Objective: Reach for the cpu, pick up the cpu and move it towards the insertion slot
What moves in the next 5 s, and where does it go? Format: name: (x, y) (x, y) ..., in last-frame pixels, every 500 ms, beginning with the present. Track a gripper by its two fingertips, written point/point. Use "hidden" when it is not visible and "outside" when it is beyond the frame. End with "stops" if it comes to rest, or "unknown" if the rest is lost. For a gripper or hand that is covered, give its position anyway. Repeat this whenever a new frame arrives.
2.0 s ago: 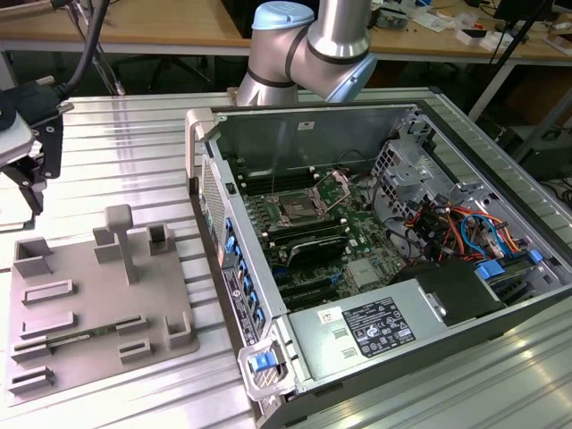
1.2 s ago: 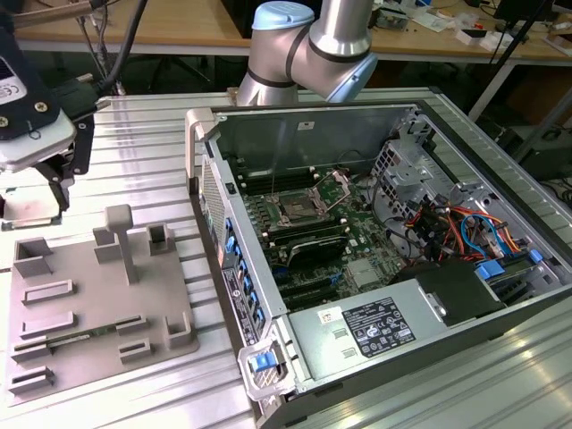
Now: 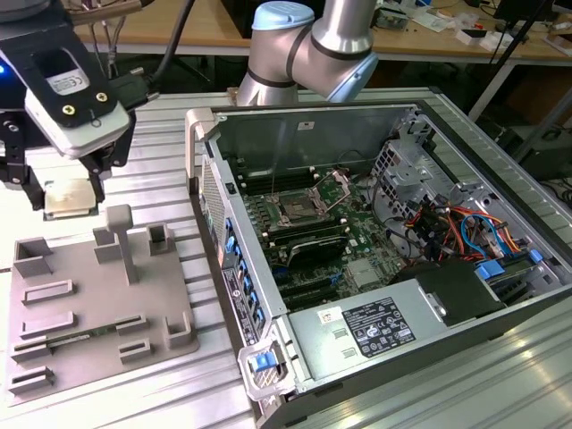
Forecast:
square silver CPU: (70, 198) (84, 193) (98, 189) (113, 184) (121, 179) (130, 173) (140, 168) (155, 162) (171, 157) (186, 152) (201, 147)
gripper: (100, 201)/(48, 209) (115, 198)/(65, 206) (131, 193)/(83, 200) (139, 187)/(92, 195) (145, 181)/(99, 188) (153, 176)/(109, 182) (163, 170)/(119, 176) (179, 163)/(137, 169) (193, 158)/(153, 163) (208, 153)/(169, 158) (218, 150)/(180, 155)

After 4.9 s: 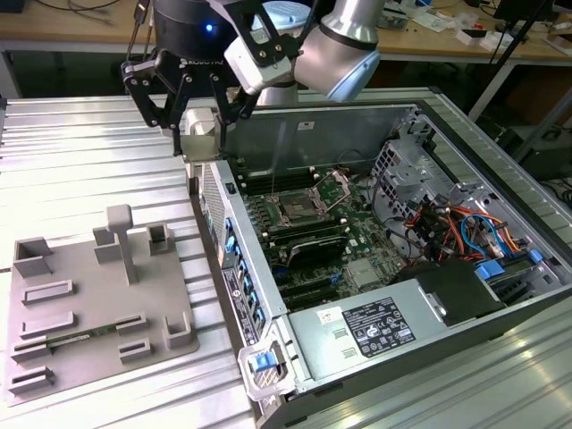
square silver CPU: (198, 147) (211, 145) (223, 143) (238, 140) (256, 138) (268, 137) (278, 134) (289, 132) (302, 130) (314, 128) (327, 126)
gripper: (216, 151)/(178, 156) (229, 147)/(192, 152) (240, 145)/(204, 150) (253, 143)/(219, 147) (269, 141)/(236, 144) (280, 140)/(248, 143) (291, 136)/(260, 139) (302, 133)/(272, 136) (317, 131)/(288, 133) (328, 129)/(300, 130) (337, 127)/(309, 129)

